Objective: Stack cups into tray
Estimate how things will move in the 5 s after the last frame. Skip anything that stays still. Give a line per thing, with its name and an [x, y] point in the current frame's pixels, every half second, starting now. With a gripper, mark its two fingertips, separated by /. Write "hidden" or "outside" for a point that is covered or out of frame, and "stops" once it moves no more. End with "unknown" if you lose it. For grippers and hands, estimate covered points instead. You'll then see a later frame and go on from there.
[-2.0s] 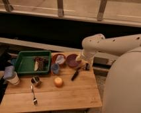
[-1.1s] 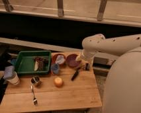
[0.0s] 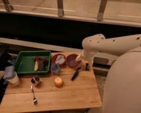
robot's right gripper: [79, 60]/[93, 65] [77, 60]/[91, 64] [60, 63]/[74, 63] [49, 66]/[64, 65] [48, 66]/[63, 65] [35, 68]/[51, 66] [29, 70]/[45, 68] [29, 73]/[45, 71] [28, 78]/[44, 76] [32, 79]/[46, 80] [34, 78]/[47, 79]

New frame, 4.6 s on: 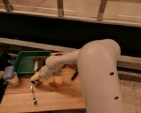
shiny metal cup: [36, 81] [36, 81] [36, 81] [36, 81] [35, 81] [33, 81] [33, 78] [39, 72] [48, 66] [53, 64] [55, 65]
robot's right gripper: [33, 79]/[47, 80] [33, 77]/[46, 79] [31, 77]/[45, 78] [33, 78]/[45, 79] [38, 79]/[42, 79] [38, 79]/[39, 79] [38, 76]/[39, 76] [45, 71]/[46, 71] [55, 65]/[56, 66] [59, 63]/[60, 63] [59, 63]/[62, 64]

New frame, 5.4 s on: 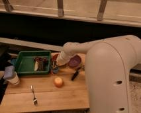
shiny metal cup: [55, 65] [55, 68] [55, 68] [55, 68] [55, 68] [55, 68] [54, 67] [50, 63] [42, 56] [33, 52] [29, 53]
blue plastic cup: [55, 69] [55, 69] [55, 69] [55, 69] [55, 69] [55, 69] [53, 68] [50, 64] [42, 57] [33, 53] [29, 54]
robot's right gripper: [55, 62]/[65, 65] [54, 63]/[64, 66] [54, 63]/[64, 66] [55, 65]/[65, 68] [55, 67]/[65, 70] [57, 67]/[62, 69] [58, 68]/[58, 68] [55, 64]/[56, 64] [50, 56]/[51, 56] [38, 51]/[39, 51] [32, 50]/[33, 50]

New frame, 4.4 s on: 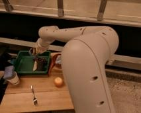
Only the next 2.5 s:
shiny metal cup: [34, 52] [30, 53] [27, 54] [23, 55] [23, 59] [25, 62]
blue plastic cup: [34, 53] [30, 54] [26, 54] [22, 56] [23, 61] [25, 63]
robot's right gripper: [40, 52]/[41, 52] [32, 50]/[33, 50] [32, 51]/[33, 51] [28, 55]/[29, 55] [28, 60]/[29, 60] [29, 62]/[31, 62]

